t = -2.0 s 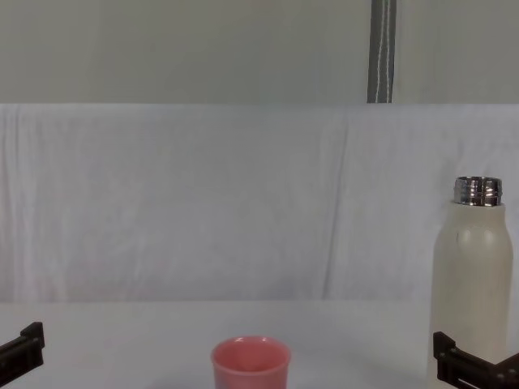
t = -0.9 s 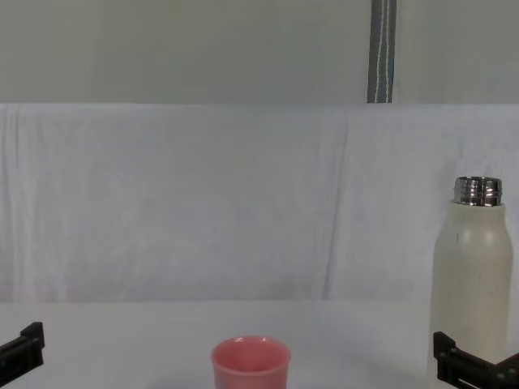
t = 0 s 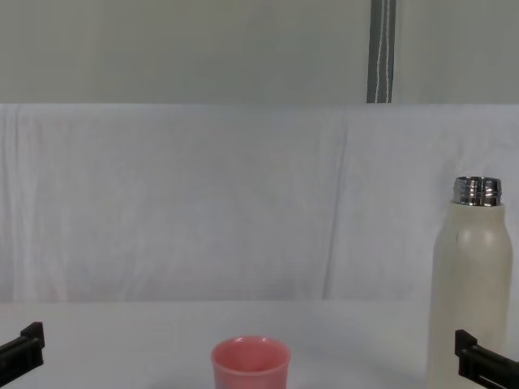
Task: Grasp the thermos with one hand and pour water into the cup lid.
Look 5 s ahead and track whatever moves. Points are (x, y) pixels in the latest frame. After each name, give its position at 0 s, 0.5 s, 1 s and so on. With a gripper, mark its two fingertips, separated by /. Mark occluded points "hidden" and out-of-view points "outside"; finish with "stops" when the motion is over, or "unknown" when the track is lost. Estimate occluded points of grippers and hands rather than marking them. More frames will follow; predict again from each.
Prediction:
cream thermos with steel neck: (470, 303) (470, 303) (470, 303) (470, 303) (470, 303) (470, 302) (468, 302) (468, 301) (468, 301) (465, 290) (461, 270)
robot's right gripper: (457, 330)/outside (461, 318)/outside (455, 309)/outside (447, 298)/outside (439, 294)/(510, 291) (431, 290)/(500, 288) (424, 290)/(492, 287) (421, 287)/(488, 284) (424, 288)/(487, 285) (423, 280)/(486, 276) (412, 256)/(474, 245)

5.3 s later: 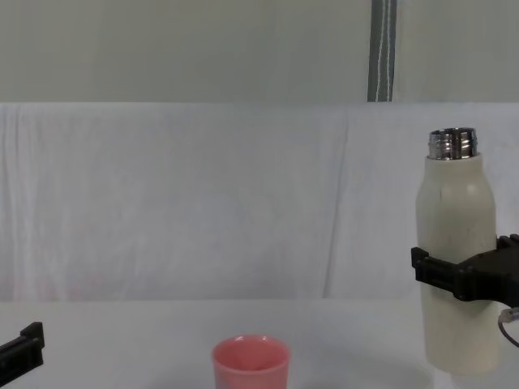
cream thermos with steel neck: (458, 258) (453, 247) (455, 242) (452, 232) (433, 237) (414, 242) (395, 247) (381, 263) (373, 275) (365, 286) (367, 288)
robot's right gripper: (414, 247)/(475, 235) (408, 244)/(468, 222) (410, 239)/(471, 216) (408, 230)/(467, 205) (407, 234)/(463, 200) (384, 248)/(431, 199) (367, 268)/(404, 209) (361, 291)/(389, 224) (359, 303)/(378, 233) (349, 316)/(364, 244) (349, 317)/(361, 245)

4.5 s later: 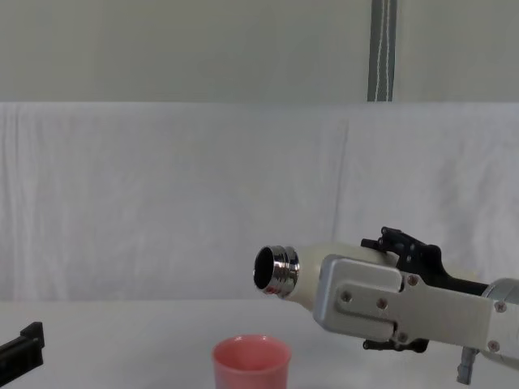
cream thermos with steel neck: (365, 286) (367, 288) (370, 294) (371, 297) (371, 296) (372, 293) (370, 289) (369, 287) (370, 286) (375, 283) (378, 281)
robot's right gripper: (349, 316)/(364, 244) (349, 317)/(361, 245) (351, 323)/(363, 251) (349, 327)/(358, 254) (351, 327)/(357, 255) (353, 324)/(358, 251) (352, 319)/(356, 247) (351, 318)/(355, 246) (353, 317)/(356, 245) (357, 316)/(361, 244) (361, 310)/(364, 239)

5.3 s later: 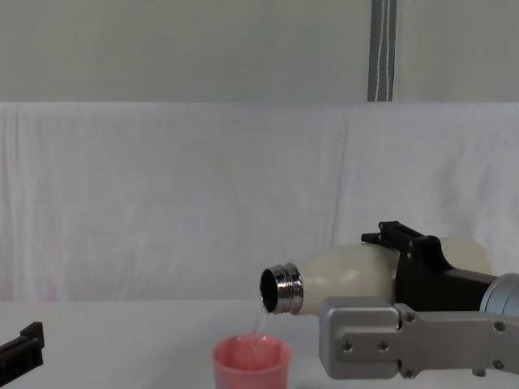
cream thermos with steel neck: (379, 279) (379, 278) (379, 278) (378, 278) (379, 275) (374, 259) (375, 239) (415, 237) (456, 234) (480, 260) (488, 278)
robot's right gripper: (362, 309)/(365, 238) (362, 308)/(365, 236) (361, 308)/(364, 236) (361, 307)/(364, 236) (361, 309)/(365, 237) (355, 290)/(372, 219) (342, 261)/(376, 195) (363, 240)/(411, 187) (410, 231)/(470, 207) (439, 247)/(501, 239) (444, 265)/(506, 259)

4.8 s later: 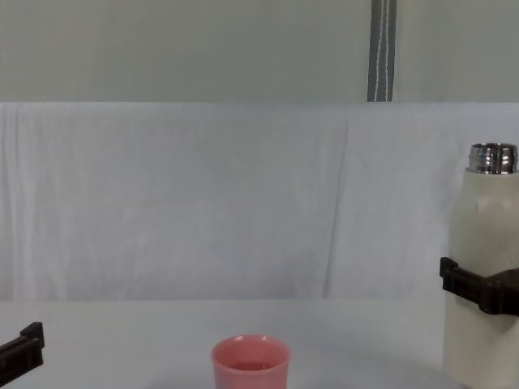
cream thermos with steel neck: (487, 272) (488, 288) (488, 291) (489, 295) (489, 298) (488, 302) stops
robot's right gripper: (443, 257)/(505, 251) (444, 271)/(507, 265) (443, 282)/(506, 276) (444, 283)/(507, 279) (444, 283)/(507, 278) (443, 283)/(509, 278) (443, 283)/(509, 278) (443, 279)/(509, 275) (447, 279)/(514, 274) (452, 282)/outside (468, 292)/outside

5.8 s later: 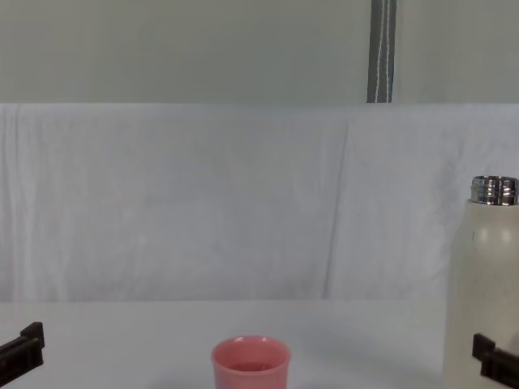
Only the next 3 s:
robot's right gripper: (475, 333)/outside (442, 358)/(511, 346) (414, 373)/(482, 360) stops

